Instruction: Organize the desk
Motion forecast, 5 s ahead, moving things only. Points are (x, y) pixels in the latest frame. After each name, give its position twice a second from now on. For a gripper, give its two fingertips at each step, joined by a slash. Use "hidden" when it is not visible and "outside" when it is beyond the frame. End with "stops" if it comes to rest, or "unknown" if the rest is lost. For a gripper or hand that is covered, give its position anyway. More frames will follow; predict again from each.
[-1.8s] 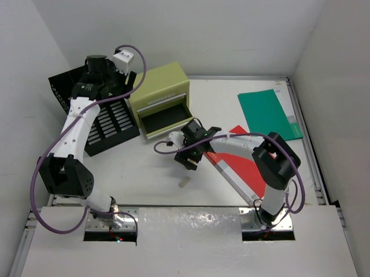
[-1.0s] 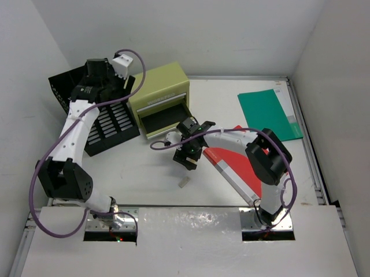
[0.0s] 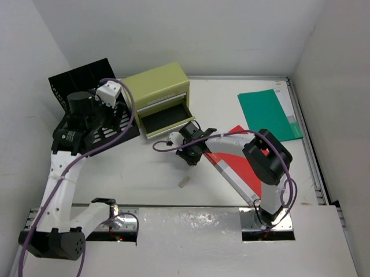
robot's left gripper: (105, 107)/(122, 115) (103, 108)/(120, 116) (102, 112)/(119, 120) (104, 112)/(120, 120) (119, 114)/(134, 124) (167, 155)/(175, 174) (180, 166)/(186, 185) (187, 177)/(187, 178) (173, 137)/(175, 140) (164, 118)/(166, 121) (160, 113)/(166, 121)
robot's right gripper: (190, 163)/(192, 159) (186, 155)/(188, 151) (169, 106)/(173, 103) (170, 115)/(182, 109) (190, 124)/(206, 115) (216, 141)/(234, 134) (228, 139)/(248, 133) (233, 139)/(254, 133) (234, 139)/(254, 133) (232, 140)/(252, 133) (228, 141)/(247, 134)

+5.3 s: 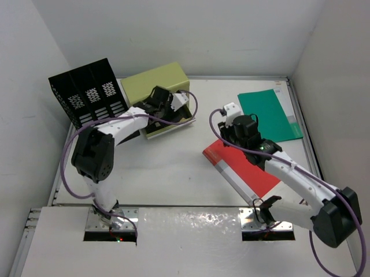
olive toolbox drawer: (166, 121) (166, 121) (165, 120) (164, 117) (162, 112) stops
robot's left gripper: (158, 109)/(166, 119) (134, 55)/(149, 64) (134, 73)/(147, 79) (134, 72)/(147, 77) (135, 72)/(148, 78) (135, 72)/(148, 79) (135, 73)/(148, 79) (143, 78)/(155, 87) (160, 92)/(170, 103) (157, 92)/(167, 102) (154, 91)/(165, 102)
robot's right gripper: (222, 134)/(229, 130) (195, 109)/(195, 109) (171, 136)/(172, 136) (166, 124)/(166, 124) (164, 117)/(164, 117) (166, 110)/(166, 110) (180, 115)/(181, 115) (255, 112)/(268, 120) (283, 132)/(288, 145) (295, 135)/(297, 146) (296, 131)/(296, 139)

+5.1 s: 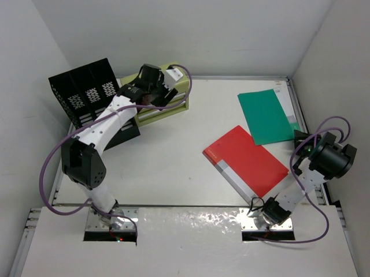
green folder: (270, 116) (268, 114) (264, 108) (255, 105) (245, 111) (235, 117) (228, 121) (225, 121) (229, 107) (197, 61) (81, 50)
robot's left gripper: (154, 91)/(165, 102) (154, 90)/(165, 101) (155, 91)/(166, 101) (162, 95)/(172, 106) (196, 95)/(202, 108) (206, 85)/(207, 103) (213, 81)/(208, 105) (219, 97)/(210, 115) (219, 104)/(218, 108) (208, 53)/(211, 56) (23, 12)/(31, 10)
robot's right gripper: (296, 131)/(296, 139) (290, 129)/(290, 133) (287, 122)/(287, 122) (274, 108)/(274, 108) (264, 117)/(264, 117) (244, 124)/(244, 124) (236, 127)/(237, 127) (233, 129)/(233, 129) (238, 127)/(258, 119) (277, 112)/(304, 118) (255, 113)/(280, 114)

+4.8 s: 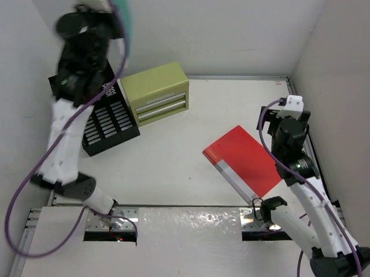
green folder: (119, 28) (37, 77) (46, 48) (33, 53) (50, 57) (50, 72) (59, 83) (70, 89) (74, 93) (73, 95) (74, 98)
robot's left gripper: (113, 5)/(119, 6) outside (47, 64)/(54, 62) (36, 70)/(42, 68) (53, 71)/(59, 70) (49, 89)/(54, 87) (65, 101)/(70, 99) (70, 101)/(75, 100) (73, 104)/(77, 103) (73, 107)/(78, 106) (68, 110)/(90, 105)
robot's right gripper: (266, 113)/(292, 116) (246, 112)/(269, 112) (242, 115)/(265, 115) (242, 116)/(265, 116) (242, 116)/(265, 115) (245, 113)/(269, 113) (248, 114)/(272, 113) (248, 114)/(272, 113) (248, 114)/(272, 113) (248, 114)/(273, 113) (241, 123)/(263, 120)

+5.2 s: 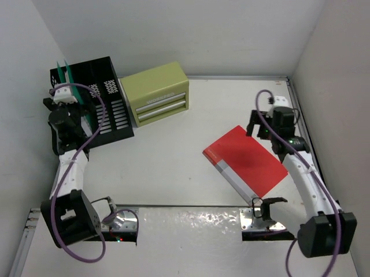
red folder: (245, 164) (245, 164) (245, 164) (244, 163) (237, 155) (224, 144) (220, 143) (217, 142) stops
robot's left gripper: (64, 97)/(88, 93) (138, 83)/(157, 96) (191, 129)/(198, 147) (195, 131)/(201, 147) (194, 128)/(199, 145) (190, 128)/(195, 145) (187, 127)/(192, 144) (187, 123)/(193, 140) (182, 125)/(188, 142) (166, 115)/(176, 130) (169, 120)/(179, 134)
robot's right gripper: (249, 127)/(270, 129) (267, 144)/(285, 158) (255, 172)/(268, 189) (259, 173)/(271, 190) (256, 156)/(268, 170) (245, 137)/(256, 147) (244, 150)/(255, 164) (239, 151)/(244, 162) (238, 156)/(244, 167) (237, 159)/(242, 167) (235, 159)/(238, 165)

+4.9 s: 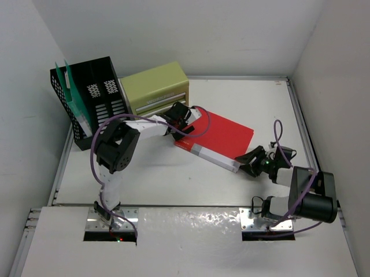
red folder: (216, 140) (216, 140) (216, 138) (217, 136) (218, 131) (220, 127) (222, 126) (220, 120) (217, 95) (136, 38) (77, 39)
robot's left gripper: (169, 120)/(179, 135) (171, 120)/(180, 134) (171, 120)/(180, 134) (171, 119)/(179, 134) (199, 136)/(200, 158) (205, 138)/(207, 158) (208, 136)/(209, 140) (207, 132)/(208, 136) (206, 105)/(208, 108) (112, 42)/(116, 42) (60, 57)/(66, 56)
robot's right gripper: (235, 159)/(239, 166) (235, 160)/(239, 165) (235, 159)/(238, 162) (236, 159)/(236, 159) (241, 139)/(241, 139) (242, 140)/(242, 140) (242, 139)/(242, 139) (254, 123)/(270, 131) (268, 122)/(286, 132) (262, 128)/(280, 137) (254, 132)/(271, 139)

